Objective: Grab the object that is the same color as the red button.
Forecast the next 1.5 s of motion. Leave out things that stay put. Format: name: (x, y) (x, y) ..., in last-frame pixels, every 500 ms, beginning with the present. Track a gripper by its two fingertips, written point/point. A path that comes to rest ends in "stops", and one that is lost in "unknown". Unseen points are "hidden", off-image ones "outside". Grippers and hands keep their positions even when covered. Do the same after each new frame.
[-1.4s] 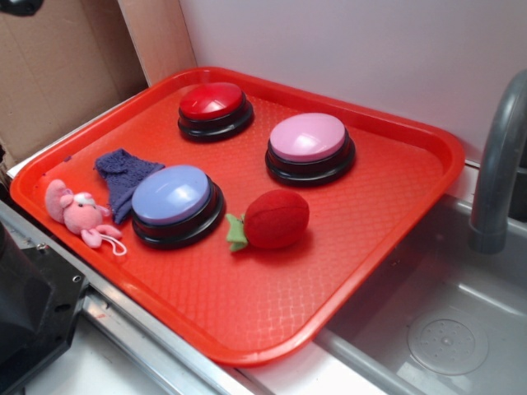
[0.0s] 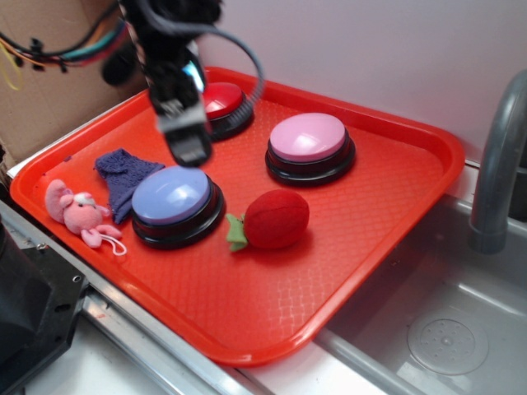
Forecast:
robot's right gripper: (201, 101)/(203, 153) (256, 168)/(263, 225) (280, 204)/(289, 260) (286, 226)/(296, 264)

